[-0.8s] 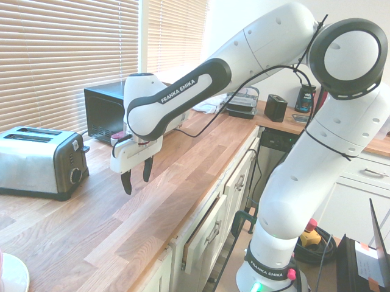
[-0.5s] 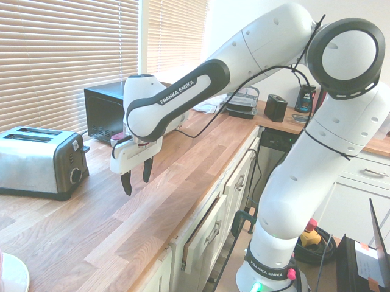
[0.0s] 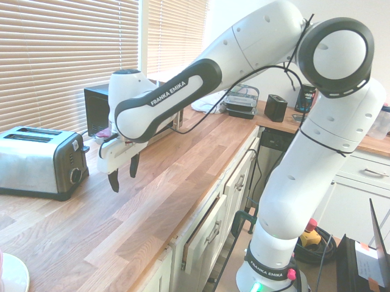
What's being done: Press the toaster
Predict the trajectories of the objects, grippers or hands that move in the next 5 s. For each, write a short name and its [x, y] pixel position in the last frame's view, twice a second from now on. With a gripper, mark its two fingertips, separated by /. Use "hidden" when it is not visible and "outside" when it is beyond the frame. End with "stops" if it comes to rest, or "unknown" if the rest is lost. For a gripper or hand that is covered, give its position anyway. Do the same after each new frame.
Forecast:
black toaster lever: [86, 149] [86, 149] [86, 149] [86, 149] [86, 149] [86, 149] [86, 149] [86, 151] [86, 153] [86, 156] [87, 160]
robot gripper: [116, 192]/[133, 178] [91, 169]/[111, 156] [81, 158]/[101, 146] [79, 153]/[98, 142] [77, 149]/[94, 139] [79, 148]/[90, 140] [82, 147]/[86, 142] [83, 149]/[86, 145] [84, 151]/[87, 148] [85, 154]/[88, 152] [87, 159]/[89, 157]

